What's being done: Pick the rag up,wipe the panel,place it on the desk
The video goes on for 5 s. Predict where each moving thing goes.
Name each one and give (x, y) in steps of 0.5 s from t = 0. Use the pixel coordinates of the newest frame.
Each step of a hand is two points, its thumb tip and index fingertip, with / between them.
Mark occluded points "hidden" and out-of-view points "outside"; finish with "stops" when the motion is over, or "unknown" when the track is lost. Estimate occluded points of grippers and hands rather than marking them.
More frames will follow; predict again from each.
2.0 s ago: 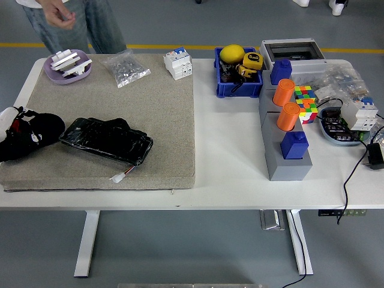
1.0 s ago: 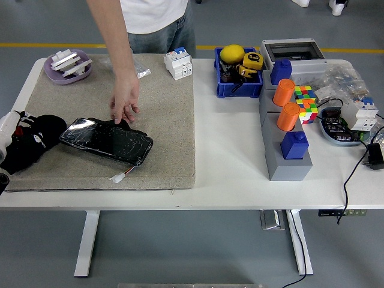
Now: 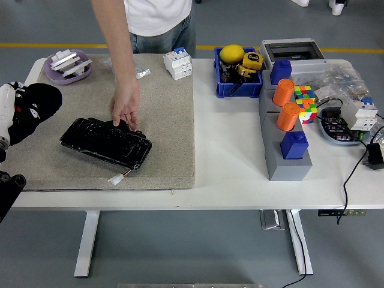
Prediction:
black rag: (32, 111) (59, 127) (91, 134) (122, 148) (135, 152) (107, 140) (73, 130) (59, 127) (80, 132) (118, 146) (137, 154)
five-fingered robot hand: (37, 104)/(29, 90) (62, 121)/(58, 107) (94, 130)/(92, 115) (127, 144)/(127, 128) (139, 149)/(139, 132) (107, 135)/(105, 120) (74, 125)/(69, 110) (58, 122)/(52, 108) (80, 127)/(76, 112) (120, 142)/(120, 125) (140, 151)/(140, 134)

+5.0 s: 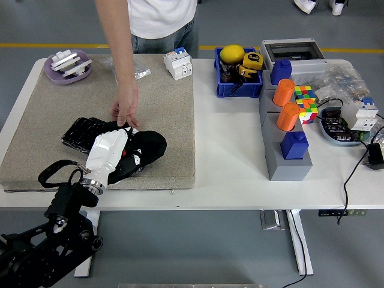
black rag: (137, 154) (115, 144) (81, 132) (66, 130) (74, 131) (111, 146) (128, 153) (108, 144) (69, 133) (38, 124) (39, 125)
five-fingered robot hand: (140, 151)/(140, 134) (116, 139)/(114, 124) (81, 128)/(78, 113) (65, 125)/(61, 111) (74, 126)/(71, 111) (112, 141)/(111, 125) (130, 149)/(130, 132) (108, 138)/(106, 123) (68, 127)/(63, 113) (38, 119)/(30, 106) (43, 119)/(36, 106)
human hand on the left: (120, 125)/(130, 127) (119, 126)/(130, 127) (119, 125)/(130, 127) (118, 125)/(130, 127) (119, 125)/(130, 127) (120, 126)/(131, 128) (121, 126)/(131, 128) (120, 126)/(130, 128) (118, 125)/(130, 127) (119, 120)/(131, 128) (62, 25)/(61, 28)

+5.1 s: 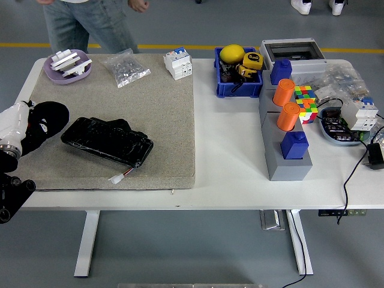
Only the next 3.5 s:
black rag: (41, 126) (41, 134) (39, 136) (39, 136) (37, 137) stops
five-fingered robot hand: (46, 119)/(38, 107) (47, 128)/(43, 114) (45, 130)/(42, 116) (54, 132)/(45, 110) (54, 129)/(39, 101) (53, 118)/(32, 92) (49, 98)/(31, 80) (39, 86)/(29, 74)

